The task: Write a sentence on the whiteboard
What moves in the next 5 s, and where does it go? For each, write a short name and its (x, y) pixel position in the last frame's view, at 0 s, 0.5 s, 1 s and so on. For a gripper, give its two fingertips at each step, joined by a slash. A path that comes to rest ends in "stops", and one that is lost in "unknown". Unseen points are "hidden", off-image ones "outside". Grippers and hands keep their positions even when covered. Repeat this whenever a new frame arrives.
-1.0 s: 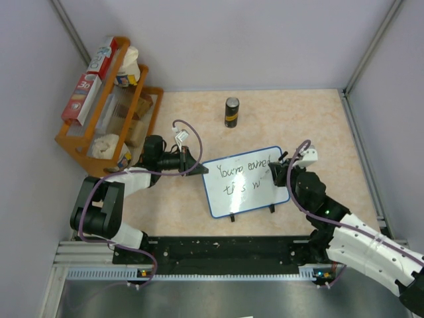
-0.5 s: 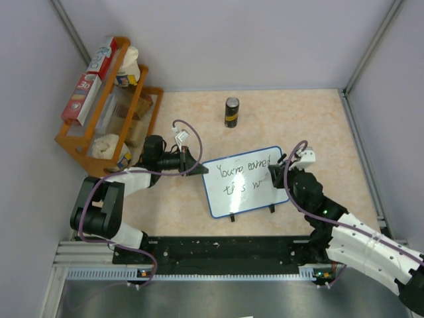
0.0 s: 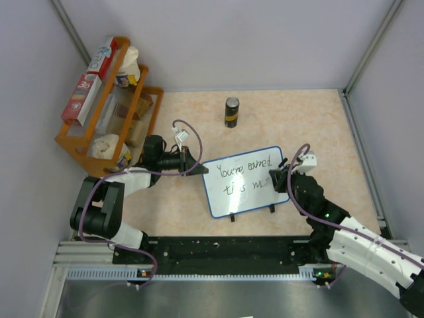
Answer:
robot's right gripper: (272, 171)/(273, 171) (273, 169)/(274, 169) (272, 163)/(273, 163) (272, 161)/(273, 161) (275, 164)/(276, 164) (275, 166)/(275, 166) (275, 171)/(276, 171) (274, 168)/(275, 168) (275, 165)/(276, 165) (277, 164)/(278, 164) (277, 168)/(278, 168)

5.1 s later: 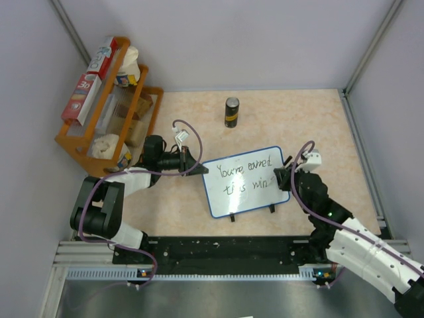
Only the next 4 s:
white marker with black cap: (279, 172) (282, 171) (285, 171) (276, 187) (266, 209) (263, 215) (254, 216) stops
robot's left gripper: (207, 171)/(208, 171) (207, 171)/(208, 171) (205, 171)/(209, 173) (192, 159)/(204, 167) (177, 149)/(192, 157) (173, 146)/(189, 156) (173, 146)/(189, 156) (170, 147)/(188, 153) (158, 155)/(179, 154)
robot's right gripper: (277, 169)/(278, 169) (282, 167)/(282, 167) (282, 169)/(283, 169) (276, 180)/(277, 180) (264, 208)/(265, 208) (262, 213)/(265, 216) (258, 206)/(269, 217) (263, 187)/(279, 192) (285, 164)/(309, 169)

